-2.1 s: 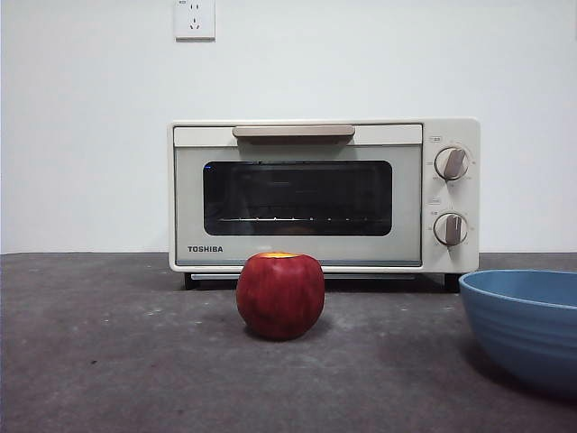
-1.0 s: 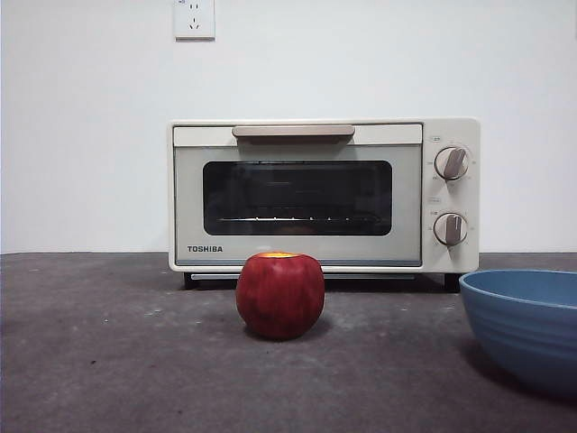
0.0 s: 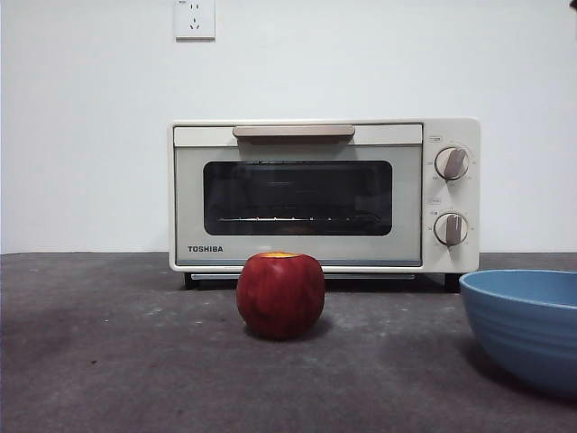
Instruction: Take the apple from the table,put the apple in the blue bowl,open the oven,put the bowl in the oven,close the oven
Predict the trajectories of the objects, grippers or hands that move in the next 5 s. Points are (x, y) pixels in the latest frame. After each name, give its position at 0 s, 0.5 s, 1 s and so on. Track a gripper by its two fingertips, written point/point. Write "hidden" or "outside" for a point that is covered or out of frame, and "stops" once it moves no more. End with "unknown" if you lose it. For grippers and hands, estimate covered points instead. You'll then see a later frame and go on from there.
red apple: (280, 296) (280, 296) (280, 296) (279, 295) (271, 293) (277, 301) (279, 298) (364, 150) (507, 144) (549, 285) (549, 310)
right gripper: outside (393, 24)/(430, 75) (264, 148)/(316, 175) (245, 234)/(304, 238) (231, 270)/(296, 262) (237, 281)/(301, 270) (243, 278)/(298, 263) (327, 125)/(389, 116) (470, 119)/(535, 116) (516, 262)/(575, 265) (511, 287)/(575, 290)

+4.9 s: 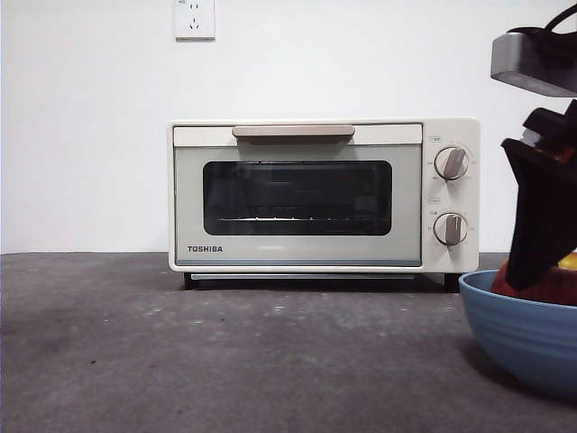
oven door with glass window: (298, 195) (298, 195) (298, 195) (298, 195) (298, 195) (298, 195) (297, 207) (295, 240) (293, 280) stops
left gripper: outside outside outside (215, 42)/(219, 37) (260, 108)/(263, 104) (277, 126)/(280, 122) (289, 163)/(294, 158) (281, 174)/(287, 168) (228, 77)/(234, 71) (133, 38)/(141, 31) (100, 40)/(109, 31)
right gripper: (512, 288)/(575, 290) (499, 191)/(568, 203) (489, 61)/(555, 79) outside outside outside outside outside outside outside outside

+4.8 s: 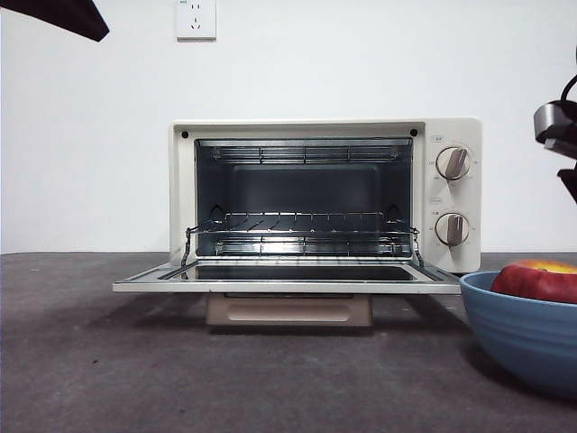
red apple: (547, 313) (549, 307) (460, 176) (369, 169) (344, 184) (335, 189) (341, 193) (328, 182) (321, 190) stops
blue bowl: (561, 332) (562, 327) (458, 194) (371, 181) (348, 192) (336, 199) (345, 203) (333, 196) (328, 197) stops
left gripper: (99, 41)/(108, 32) (101, 39)/(111, 30) (96, 46)/(106, 37) (99, 45)/(108, 36) (101, 45)/(111, 36) (99, 47)/(109, 38) (98, 49)/(107, 39) (97, 49)/(107, 40) (97, 49)/(107, 40) (96, 53)/(106, 43) (97, 158)/(103, 150)
right gripper: outside outside (496, 155)/(507, 157) (420, 174)/(427, 178) (392, 188)/(398, 192) (370, 184)/(384, 204) (362, 178)/(392, 196) (376, 181)/(384, 187) (364, 170)/(380, 185) (359, 147)/(389, 158) (403, 8)/(438, 20)

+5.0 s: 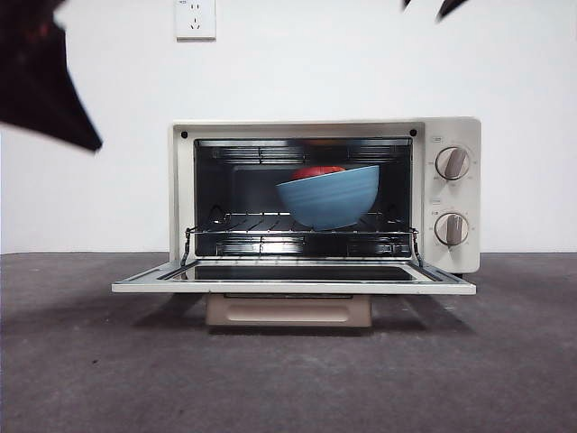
oven door with glass window: (293, 280) (293, 279) (294, 268) (297, 227) (298, 195) stops
left gripper: (96, 152)/(102, 143) (123, 283)/(128, 276) (152, 299)/(157, 293) (174, 224)/(178, 218) (190, 152)/(192, 147) (175, 98)/(179, 92) (137, 61)/(142, 53) (136, 59)/(142, 50) (132, 55)/(137, 46) (84, 15)/(89, 6) outside
right gripper: (403, 8)/(438, 20) outside outside outside outside outside (494, 52)/(512, 64) (488, 65)/(494, 75) (493, 67)/(500, 77) stops

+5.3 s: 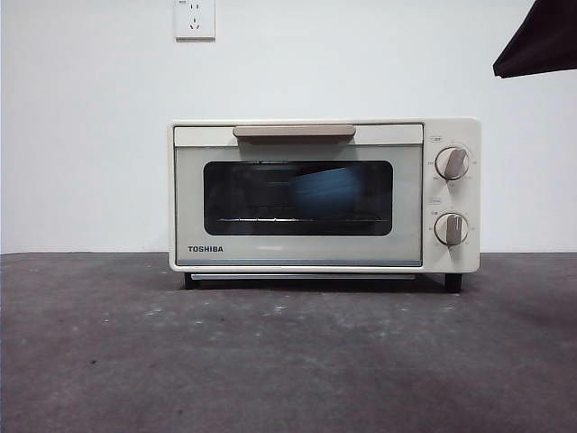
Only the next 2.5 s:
right gripper: (493, 67)/(500, 77) (493, 67)/(500, 77) (493, 66)/(500, 76) (497, 63)/(504, 73) (556, 21)/(563, 30) outside

